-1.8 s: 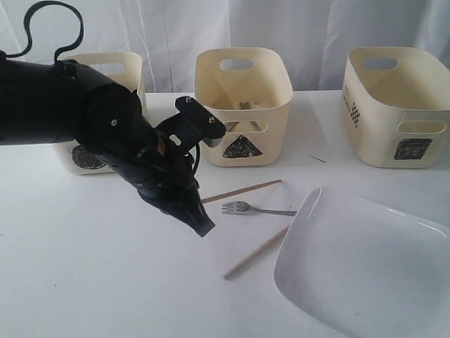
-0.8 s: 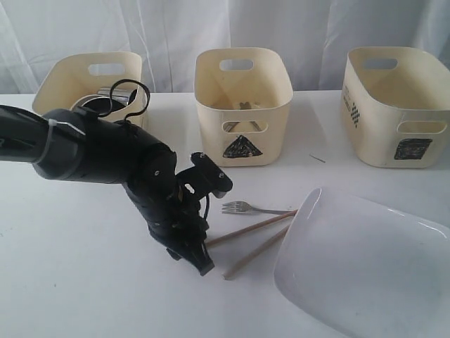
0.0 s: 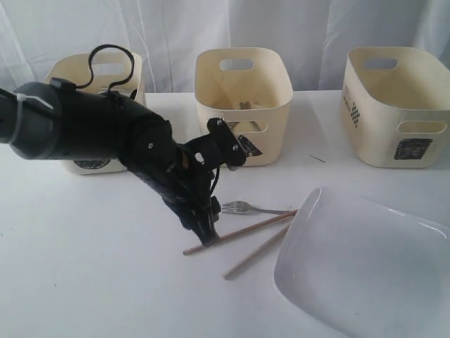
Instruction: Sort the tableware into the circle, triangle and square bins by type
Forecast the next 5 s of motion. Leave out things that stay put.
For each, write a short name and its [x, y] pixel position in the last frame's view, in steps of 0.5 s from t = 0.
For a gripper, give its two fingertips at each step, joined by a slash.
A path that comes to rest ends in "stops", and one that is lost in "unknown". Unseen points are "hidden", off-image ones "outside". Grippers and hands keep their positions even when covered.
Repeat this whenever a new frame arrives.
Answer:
thin wooden chopstick: [241, 232] [242, 234] [242, 234] [242, 234] [243, 234] [231, 220] [232, 156] [272, 69] [272, 42] [248, 109] hidden
robot's left gripper: [200, 196]/[219, 224] [233, 202]/[251, 230] [230, 215]/[248, 243] [228, 227]/[247, 254] [233, 235]/[243, 249] [216, 225]/[220, 231] [213, 167]/[218, 172] [259, 74]/[265, 79] [253, 60]/[258, 65] [245, 58]/[264, 71] [238, 108]/[258, 122]

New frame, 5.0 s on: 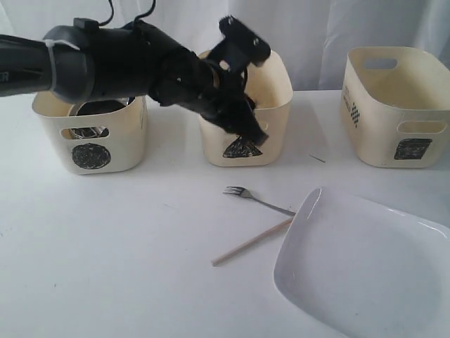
wooden chopstick: [270, 232] [270, 232] [270, 232] [270, 232] [268, 238] [249, 229] [246, 171] [260, 88] [270, 39] [253, 94] hidden
metal fork: [263, 203] [263, 203] [263, 203] [263, 203] [264, 198] [265, 190] [265, 185] stops
robot's left gripper: [238, 108]/[258, 122] [235, 194]/[252, 214] [227, 219]/[247, 246] [231, 235]/[250, 263] [235, 252]/[244, 265] [207, 242]/[212, 249] [202, 201]/[208, 207] [241, 100]/[248, 106] [241, 71]/[247, 75] [234, 71]/[253, 86] [214, 83]/[236, 102]

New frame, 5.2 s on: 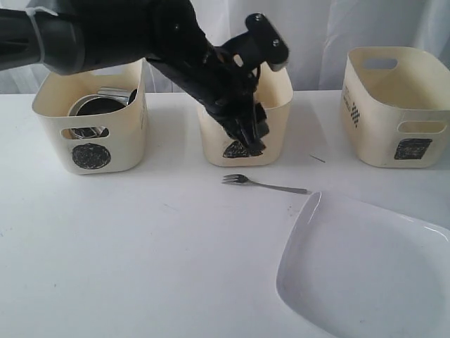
robot's left gripper: [249, 110]/[267, 133] [268, 157]/[278, 184] [269, 153]/[279, 178] [266, 170]/[275, 195] [267, 169]/[268, 171] [268, 160]/[269, 162] [265, 172]/[266, 174] [265, 178]/[266, 180] [267, 168]/[268, 170] stops

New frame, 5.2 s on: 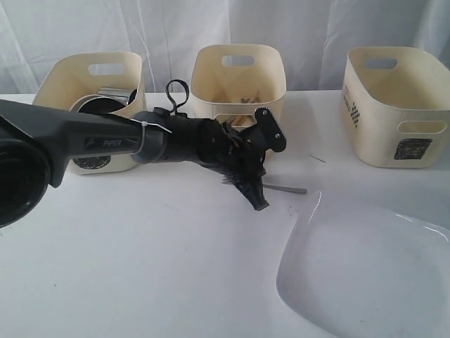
metal fork: [265, 185] [264, 190] [265, 197] [269, 203] [269, 203] [269, 203] [269, 203] [269, 203] [269, 203] [268, 202] [269, 180]
robot's left gripper: [266, 172]/[267, 173] [265, 179]/[266, 181] [258, 202]/[259, 204] [236, 203]/[237, 205] [244, 175]/[258, 189] [239, 172]/[274, 190] [238, 180]/[276, 196] [240, 199]/[276, 219] [239, 201]/[274, 221] [240, 201]/[275, 219] [247, 207]/[264, 216]

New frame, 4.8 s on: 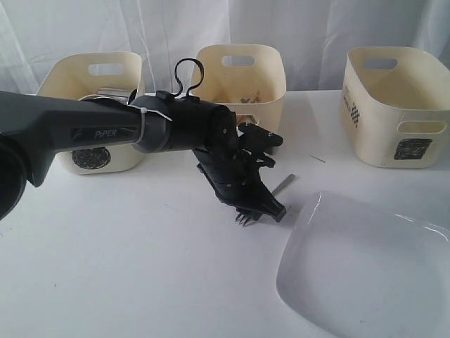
metal fork: [266, 200] [275, 151] [284, 102] [284, 47] [258, 50] [252, 56] [250, 58] stops
robot's left gripper: [247, 207]/[266, 217] [247, 197]/[265, 206] [261, 113]/[282, 120] [255, 58]/[274, 68] [240, 66]/[258, 74] [235, 71]/[252, 78] [234, 74]/[251, 80] stops

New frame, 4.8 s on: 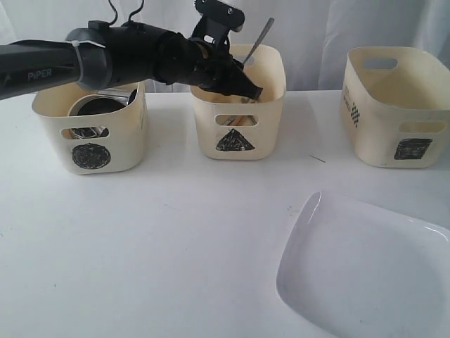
metal fork: [247, 58] [245, 62] [237, 120] stops
robot's left gripper: [232, 74]/[249, 80] [230, 77]/[247, 83] [223, 79]/[250, 87] [229, 101]/[254, 111] [195, 137]/[215, 145] [123, 188]/[126, 189] [40, 258]/[42, 260] [11, 273]/[13, 276] [11, 273]/[13, 276] outside/[0, 318] [11, 312]/[13, 315]

